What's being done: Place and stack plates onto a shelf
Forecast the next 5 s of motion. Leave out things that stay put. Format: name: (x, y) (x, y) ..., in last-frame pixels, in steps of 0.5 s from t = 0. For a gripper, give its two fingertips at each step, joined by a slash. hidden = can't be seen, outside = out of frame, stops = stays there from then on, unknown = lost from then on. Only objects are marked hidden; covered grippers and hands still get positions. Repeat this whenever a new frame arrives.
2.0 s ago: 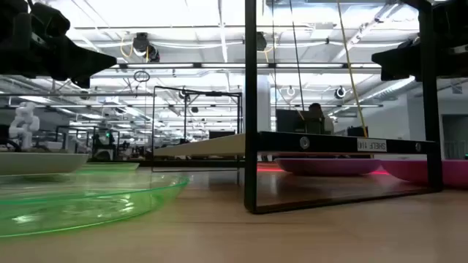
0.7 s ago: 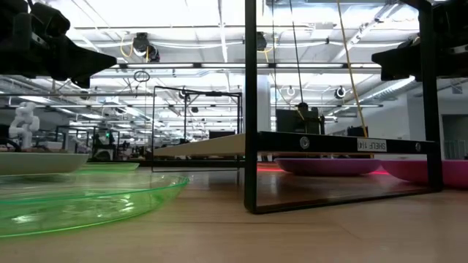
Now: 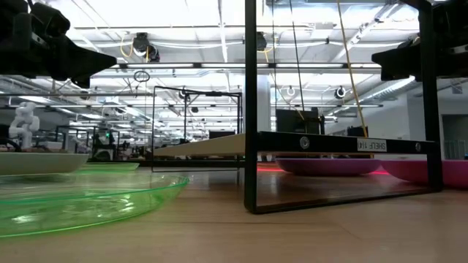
robot's right gripper: (373, 69)/(373, 69) (373, 69)/(373, 69) (373, 69)/(373, 69) (373, 69)/(373, 69) (366, 21)/(366, 21) outside outside outside outside (330, 37)/(330, 37) (356, 102)/(354, 102)

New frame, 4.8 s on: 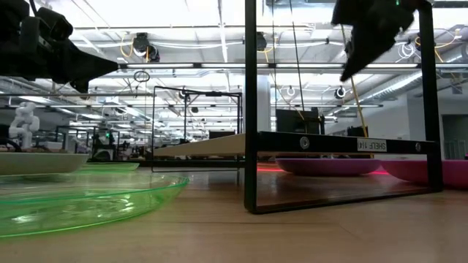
purple plate: (328, 166) (328, 166) (328, 166) (329, 166) (329, 166) (323, 142) (313, 115) (286, 80) (273, 63) (267, 62) (281, 92)
robot's left gripper: (117, 67)/(117, 67) (117, 68)/(117, 68) (117, 68)/(117, 68) (117, 70)/(117, 70) (119, 78)/(119, 78) stops
robot's right gripper: (343, 81)/(343, 81) (360, 119)/(356, 119) (362, 144)/(356, 143) (364, 161)/(356, 158) (365, 170)/(363, 169) (357, 152)/(357, 152) (333, 107)/(333, 107) (305, 70)/(305, 70) (312, 54)/(312, 54) (329, 56)/(329, 56) (361, 99)/(361, 99)

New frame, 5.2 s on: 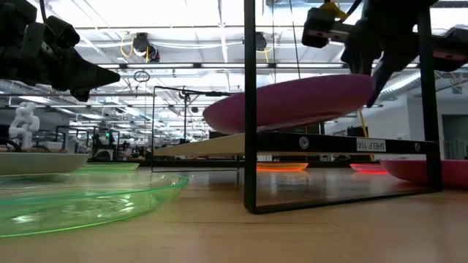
purple plate: (288, 104) (289, 102) (286, 104) (274, 117) stops
black-framed shelf: (287, 123) (287, 123) (284, 123) (273, 123) stops
robot's left gripper: (119, 79)/(119, 79) (119, 79)/(119, 79) (119, 79)/(119, 79) (119, 79)/(119, 79) (121, 81)/(120, 81) (122, 103)/(122, 103) (110, 123)/(110, 122) (103, 149)/(104, 151) (101, 161)/(100, 165) (96, 167)/(97, 172) (99, 171)/(100, 177)
robot's right gripper: (365, 106)/(365, 106) (370, 108)/(368, 107) (371, 107)/(369, 107) (371, 105)/(351, 100) (344, 69)/(328, 64) (348, 39)/(336, 39) (331, 38)/(324, 41) (317, 50)/(312, 52) (309, 42)/(306, 44) (310, 43)/(306, 44) (302, 34)/(299, 37)

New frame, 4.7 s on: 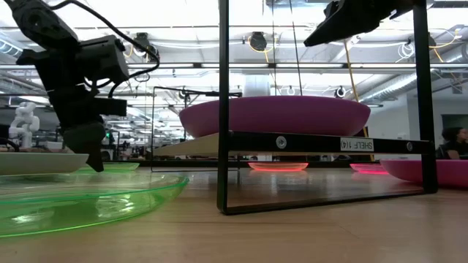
transparent green plate: (102, 167) (100, 165) (98, 162) (94, 155) (89, 125) (100, 86) (135, 59) (184, 59) (203, 95) (206, 114) (207, 128)
robot's left gripper: (100, 166)/(102, 171) (99, 172)/(99, 178) (98, 175)/(98, 175) (99, 154)/(99, 154) (100, 121)/(100, 121) (103, 68)/(103, 68) (126, 29)/(126, 29) (162, 46)/(162, 46) (183, 93)/(183, 93) (183, 124)/(183, 124) (185, 132)/(185, 132)
robot's right gripper: (309, 42)/(306, 44) (302, 34)/(299, 37) (302, 35)/(300, 37) (302, 35)/(300, 37) (303, 35)/(300, 37) (303, 36)/(300, 38) (303, 35)/(300, 38) (303, 35)/(300, 37) (306, 42)/(303, 43) stops

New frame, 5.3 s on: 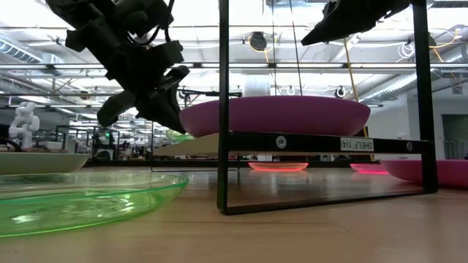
opaque pink plate: (445, 173) (445, 173) (445, 173) (445, 173) (445, 173) (445, 173) (445, 173) (443, 173) (433, 172) (426, 105) (370, 72)
robot's left gripper: (187, 130)/(187, 131) (190, 128)/(187, 131) (188, 115)/(186, 118) (177, 98)/(174, 99) (167, 100)/(164, 102) (168, 100)/(164, 101) (172, 97)/(168, 98) stops
robot's right gripper: (306, 41)/(303, 43) (306, 41)/(303, 43) (339, 67)/(335, 70) (392, 98)/(387, 100) (465, 76)/(453, 86) outside outside outside outside outside (405, 42)/(405, 42)

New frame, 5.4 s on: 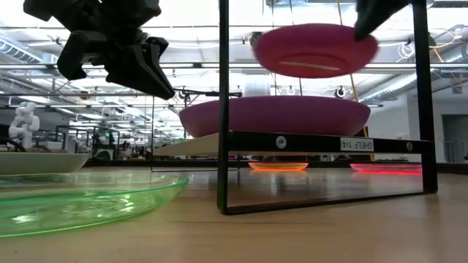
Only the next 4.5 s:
purple plate: (275, 118) (275, 118) (275, 118) (269, 117) (248, 120) (247, 120) (246, 120) (247, 120) (256, 120) (260, 121)
opaque pink plate: (315, 51) (293, 69) (275, 84) (265, 96) (249, 112) (248, 112) (247, 112) (248, 112) (256, 113) (260, 113)
black-framed shelf: (273, 123) (273, 123) (273, 123) (271, 123) (261, 123) stops
robot's left gripper: (174, 95)/(170, 97) (173, 96)/(170, 97) (175, 93)/(172, 95) (177, 91)/(173, 93) (177, 92)/(174, 93) (147, 92)/(142, 93) (137, 107)/(131, 107) (148, 139)/(142, 140) (168, 128)/(162, 130) (138, 134)/(132, 135)
robot's right gripper: (354, 40)/(354, 40) (353, 56)/(353, 56) (353, 95)/(353, 95) (349, 97)/(346, 96) (337, 97)/(333, 95) (347, 73)/(344, 72) (344, 50)/(343, 49) (339, 43)/(338, 43) (336, 41)/(336, 41) (335, 40)/(335, 40)

